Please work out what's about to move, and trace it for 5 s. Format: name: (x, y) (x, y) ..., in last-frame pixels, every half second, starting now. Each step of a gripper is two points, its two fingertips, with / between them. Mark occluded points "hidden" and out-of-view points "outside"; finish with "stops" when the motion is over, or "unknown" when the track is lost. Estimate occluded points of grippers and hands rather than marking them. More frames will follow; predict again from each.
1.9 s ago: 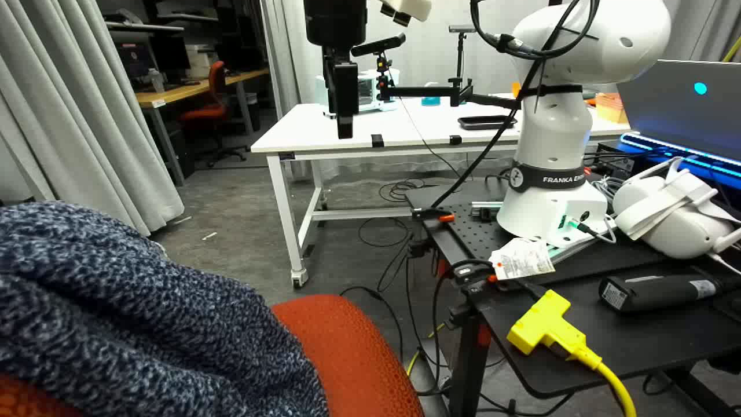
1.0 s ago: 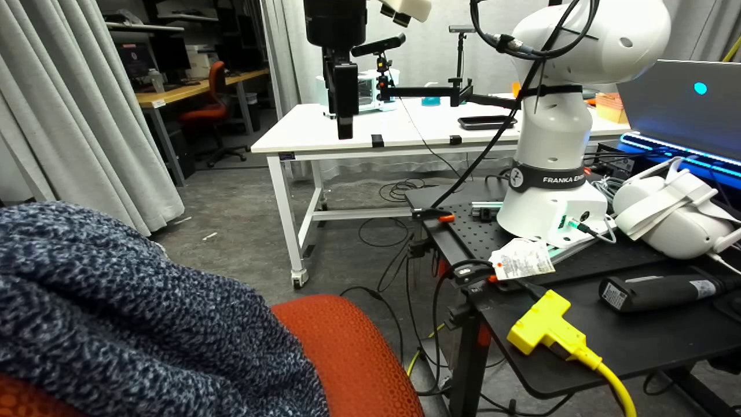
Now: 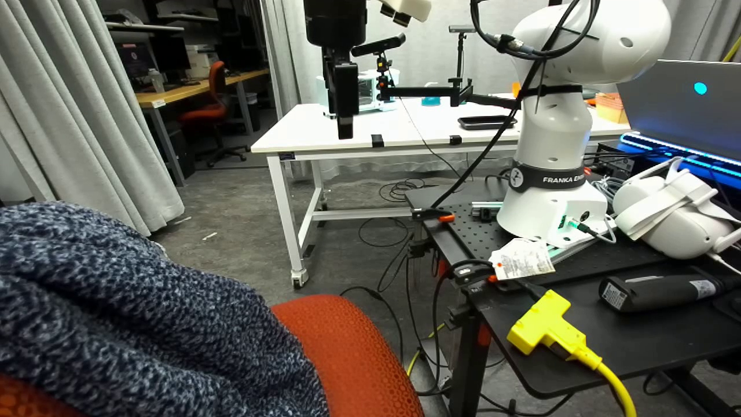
black robot gripper: (345, 137)/(333, 112) (276, 137)/(271, 113) (206, 138)/(209, 113) (154, 138)/(163, 114) (138, 141)/(147, 115) (109, 151)/(124, 121) (40, 178)/(63, 138) (0, 211)/(2, 161) outside outside outside

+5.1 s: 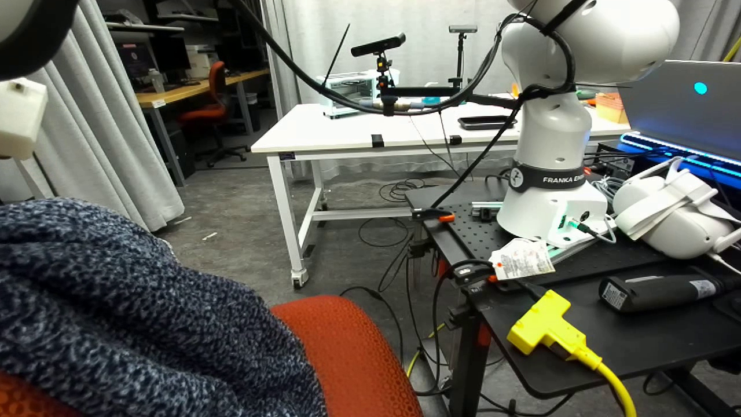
blue speckled knit sweater: (140, 322) (139, 318) (144, 297) (148, 247) (179, 244) (203, 254) (224, 264) (293, 275) (303, 274) (244, 282) (212, 315)
black robot gripper: outside outside (0, 127)/(0, 120) (68, 85)/(75, 79) (171, 101)/(176, 96) (233, 116)/(237, 110) (280, 125)/(282, 119) (297, 123)/(299, 117) (298, 122)/(300, 116) (197, 131)/(202, 125) (132, 170)/(139, 155)

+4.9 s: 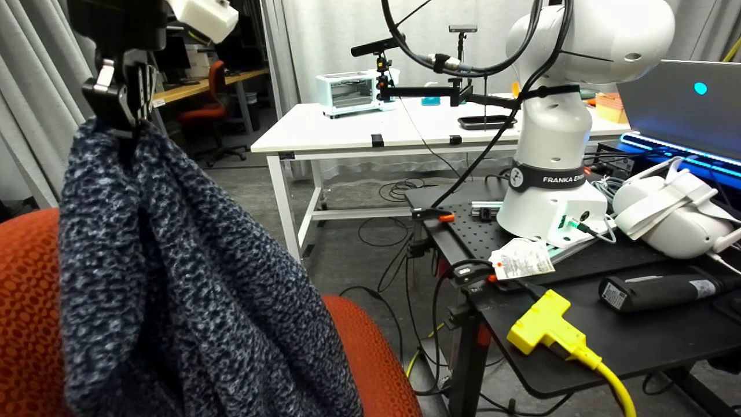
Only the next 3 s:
blue speckled knit sweater: (197, 301) (253, 353) (260, 359) (264, 362) stops
black robot gripper: (125, 162)/(131, 155) (150, 193)/(161, 156) (144, 181)/(156, 145) (136, 166)/(147, 133) (131, 158)/(142, 126) stops

